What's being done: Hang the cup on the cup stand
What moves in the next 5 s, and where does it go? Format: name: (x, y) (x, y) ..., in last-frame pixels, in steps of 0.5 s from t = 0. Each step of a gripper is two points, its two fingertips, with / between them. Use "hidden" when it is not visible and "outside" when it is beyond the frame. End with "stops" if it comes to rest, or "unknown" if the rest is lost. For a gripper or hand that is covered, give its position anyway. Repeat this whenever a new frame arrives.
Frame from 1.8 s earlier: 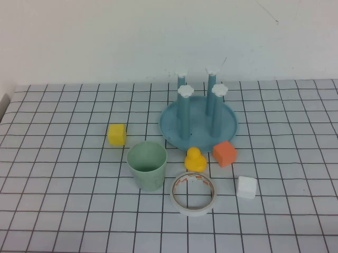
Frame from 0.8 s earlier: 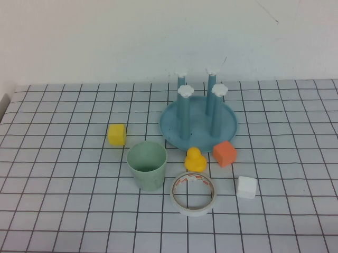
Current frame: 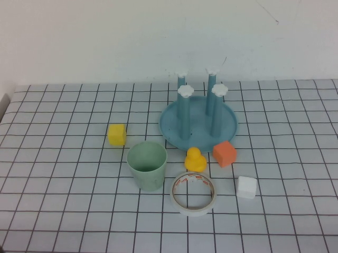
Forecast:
green cup: (147, 165) (147, 165) (147, 165) (147, 165) (147, 165) (147, 165) (147, 165) (148, 164) (164, 157) (179, 149) (189, 118)
robot's left gripper: outside outside (20, 225)/(20, 225) (65, 169)/(65, 169) (92, 131)/(93, 131) (112, 134)/(134, 145) (119, 153)/(135, 159) (129, 151)/(129, 152) (136, 107)/(137, 107) (156, 139)/(157, 139) (160, 115)/(161, 115)

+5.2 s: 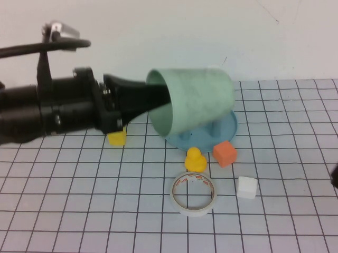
green cup: (191, 100) (199, 66) (203, 68) (202, 70) (201, 73) (199, 77) (198, 84) (186, 85) (173, 80) (171, 71) (166, 70)
robot's left gripper: (159, 91)/(159, 91) (164, 52)/(164, 53) (167, 49)/(168, 49) (165, 47)/(165, 48) (165, 47)/(165, 48) (171, 50)/(171, 50) (171, 51)/(172, 51) (167, 57)/(167, 57) (162, 56)/(162, 56) (161, 50)/(162, 51) (158, 49)/(159, 50)
robot's right gripper: outside (296, 113)/(295, 129) (242, 84)/(242, 102) (245, 81)/(246, 99) (243, 68)/(244, 97) (240, 64)/(242, 96) (237, 63)/(240, 94) (224, 58)/(227, 91) (188, 66)/(194, 96) (187, 50)/(194, 80) (183, 50)/(189, 80)

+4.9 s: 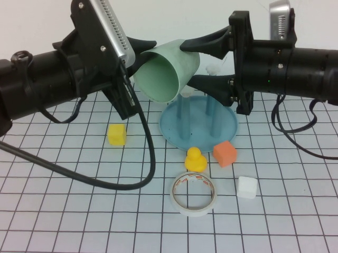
green cup: (166, 70) (166, 70) (170, 75) (175, 75) (180, 76) (178, 76) (177, 75) (191, 59) (205, 42) (213, 30) (201, 38)
robot's left gripper: (158, 49)/(159, 50) (157, 49)/(158, 50) (160, 50)/(161, 52) (175, 56)/(176, 57) (161, 51)/(161, 51) (158, 50)/(158, 51) (158, 50)/(158, 51) (148, 37)/(162, 59) outside/(123, 26) (47, 155)/(48, 155) (42, 213)/(42, 213)
robot's right gripper: (183, 50)/(189, 79) (183, 50)/(189, 79) (182, 48)/(189, 84) (182, 42)/(191, 83) (179, 43)/(188, 85) (175, 45)/(184, 87) (176, 46)/(184, 85) (175, 48)/(186, 82) (204, 19)/(221, 36) (211, 14)/outside (185, 19)/outside

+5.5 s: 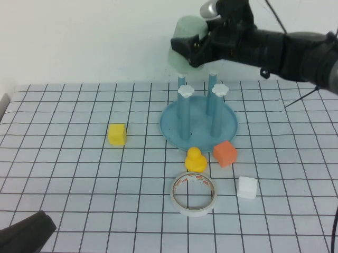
green cup: (188, 45) (188, 53) (188, 62) (186, 71) (184, 79) (183, 83) stops
robot's left gripper: (46, 217)/(46, 217) (50, 221)/(50, 221) (60, 234)/(60, 234) (63, 237)/(63, 237) (61, 236)/(61, 237) (23, 233)/(23, 233) outside stops
robot's right gripper: (176, 42)/(197, 28) (177, 57)/(197, 45) (176, 57)/(196, 45) (175, 57)/(197, 44) (179, 10)/(190, 9) outside outside outside outside outside outside

